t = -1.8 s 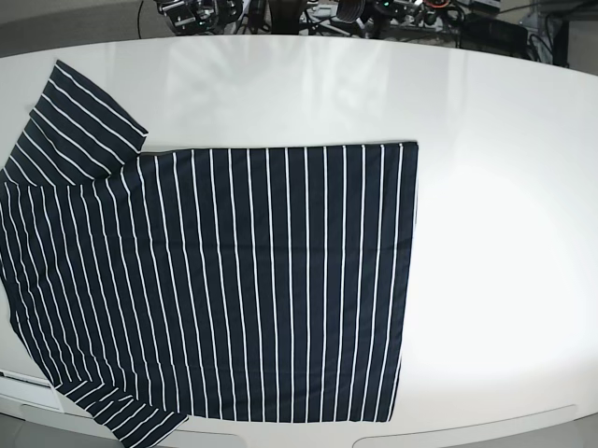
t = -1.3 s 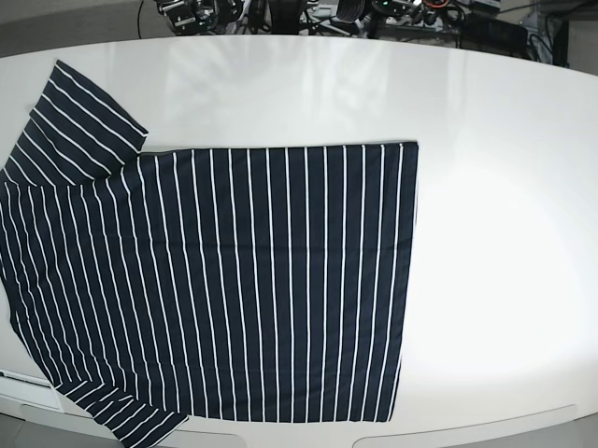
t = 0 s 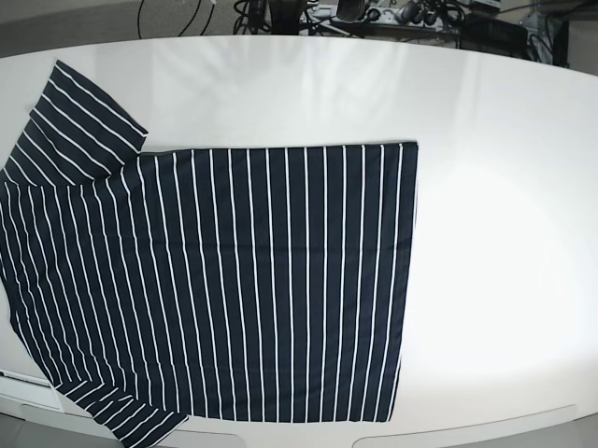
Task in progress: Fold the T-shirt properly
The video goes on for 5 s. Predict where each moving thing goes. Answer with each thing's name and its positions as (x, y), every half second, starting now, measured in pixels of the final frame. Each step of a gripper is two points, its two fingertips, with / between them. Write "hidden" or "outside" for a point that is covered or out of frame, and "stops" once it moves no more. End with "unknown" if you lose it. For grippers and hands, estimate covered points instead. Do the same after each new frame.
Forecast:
robot's left gripper: outside outside (422, 3)/(421, 2) (437, 65)/(436, 64) (429, 119)/(424, 103) (419, 117)/(417, 87) (384, 138)/(386, 109) (371, 148)/(372, 120) (372, 153)/(371, 151) stops
robot's right gripper: outside outside outside (75, 59)/(73, 60) (103, 119)/(102, 119) (132, 99)/(104, 118) (130, 96)/(102, 115) (130, 96)/(102, 115) (121, 99)/(92, 117) (110, 96)/(81, 112) (100, 121)/(97, 122)

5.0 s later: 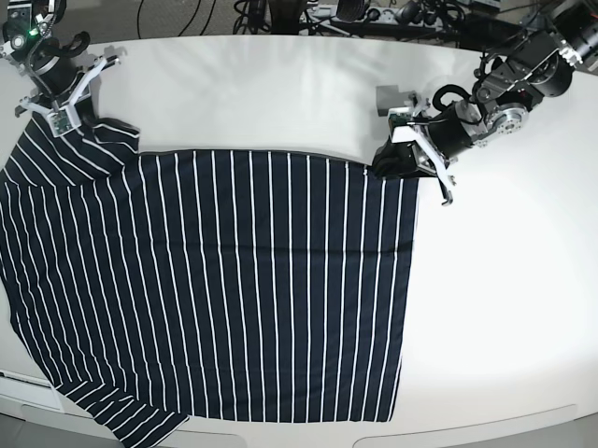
navy T-shirt with white stripes: (199, 274) (210, 248) (221, 222) (224, 219) (225, 244) (227, 256) (227, 260) (227, 261) (227, 261) (230, 252) (232, 223)
robot's left gripper: (373, 154)/(373, 152) (395, 117)/(395, 115) (411, 64)/(411, 63) (416, 79)/(416, 77) (402, 165)/(402, 164) (413, 204)/(413, 203) (412, 219)/(411, 217) (480, 291)/(459, 282) (401, 235)/(400, 234) (380, 184)/(380, 183) (413, 156)/(413, 155)
robot's right gripper: (100, 121)/(97, 122) (70, 113)/(67, 115) (69, 47)/(67, 49) (56, 59)/(53, 60) (46, 189)/(43, 191) (66, 211)/(64, 212) (63, 258)/(61, 259) (33, 287)/(6, 292) (64, 234)/(63, 235) (67, 174)/(66, 174) (74, 136)/(73, 137)

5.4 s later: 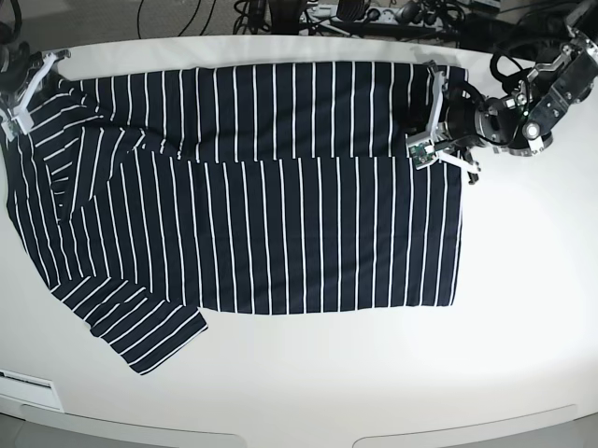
navy T-shirt with white stripes: (232, 192) (232, 192) (230, 192) (232, 175) (229, 173) (226, 172) (224, 171) (226, 170) stops
robot's left gripper: (398, 108)/(398, 108) (399, 115)/(398, 115) (399, 113)/(399, 112) (399, 79)/(398, 79) (400, 86)/(400, 86) (400, 87)/(400, 86) (402, 97)/(402, 96) (423, 125)/(423, 125) (471, 254)/(470, 254) (485, 290)/(467, 294) (415, 295)/(396, 299)
robot's right gripper: (55, 93)/(54, 94) (66, 147)/(65, 148) (80, 117)/(79, 118) (79, 102)/(78, 103) (77, 96)/(76, 97) (72, 92)/(70, 93) (68, 92)/(66, 93) (40, 141)/(38, 142) (48, 142)/(46, 143) stops

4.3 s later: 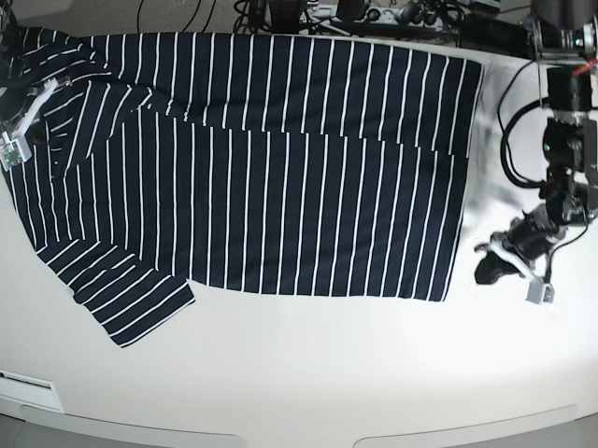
navy T-shirt with white stripes: (230, 171) (230, 170) (231, 169) (238, 169) (238, 169) (239, 169) (239, 168) (239, 164) (238, 143) (236, 127) (237, 121)
robot's left gripper: (474, 285)/(474, 285) (456, 299)/(437, 305) (403, 290)/(402, 291) (417, 290)/(415, 290) (417, 289)/(415, 290) (416, 289)/(414, 290) (415, 292)/(414, 292) (404, 278)/(403, 278) (433, 236)/(432, 235) (441, 178)/(440, 176) (438, 127)/(429, 108)
robot's right gripper: (48, 144)/(46, 144) (48, 144)/(46, 145) (45, 166)/(43, 166) (37, 280)/(15, 279) (60, 301)/(42, 294) (99, 287)/(82, 282) (88, 308)/(87, 307) (72, 274)/(70, 275) (51, 243)/(49, 244) (59, 209)/(57, 210) (64, 206)/(49, 215)

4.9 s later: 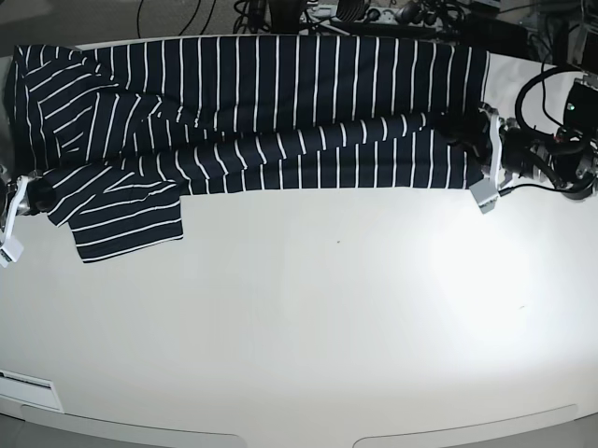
navy T-shirt with white stripes: (237, 121) (237, 122) (237, 122) (237, 122) (242, 119) (247, 117) (247, 117) (247, 117) (248, 122) (243, 131) (201, 141)
robot's left gripper: (436, 134)/(433, 129) (436, 122)/(427, 101) (435, 124)/(426, 103) (434, 127)/(424, 107) (433, 128)/(424, 108) (434, 129)/(424, 108) (433, 129)/(424, 108) (433, 129)/(423, 108) (437, 152)/(426, 131) (483, 224)/(469, 203) (466, 191)/(450, 176)
robot's right gripper: (58, 205)/(50, 210) (86, 253)/(69, 260) (100, 241)/(79, 244) (118, 252)/(117, 252) (131, 162)/(129, 164) (110, 100)/(108, 103) (94, 83)/(75, 107) (79, 148)/(53, 177) (84, 163)/(83, 163) (87, 165)/(86, 166) (43, 178)/(41, 178)

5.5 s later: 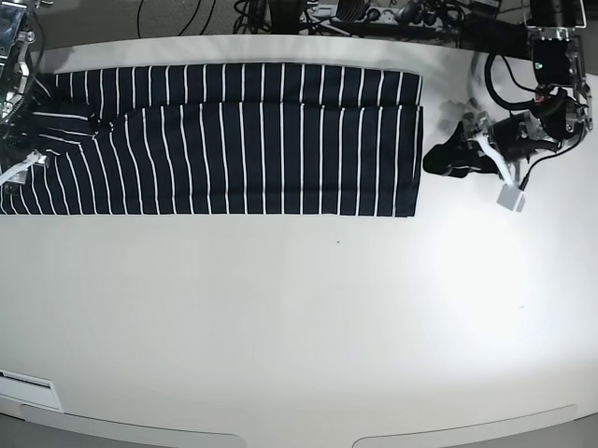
navy T-shirt with white stripes: (201, 141) (201, 141) (213, 145) (267, 162) (278, 167) (267, 171) (242, 172) (227, 174) stops
robot's left gripper: (438, 170)/(421, 165) (385, 171)/(367, 169) (358, 169)/(356, 168) (469, 214)/(467, 214) (478, 212)/(476, 211) (444, 203)/(443, 202) (376, 224)/(375, 223) (315, 217)/(314, 216) (305, 236)/(292, 223) (307, 232)/(307, 232) (371, 223)/(371, 223)
robot's right gripper: (15, 197)/outside outside (4, 201)/outside (69, 202)/(55, 208) (123, 180)/(122, 181) (135, 172)/(134, 172) (137, 173)/(136, 174) (137, 173)/(136, 174) (147, 168)/(145, 169) stops

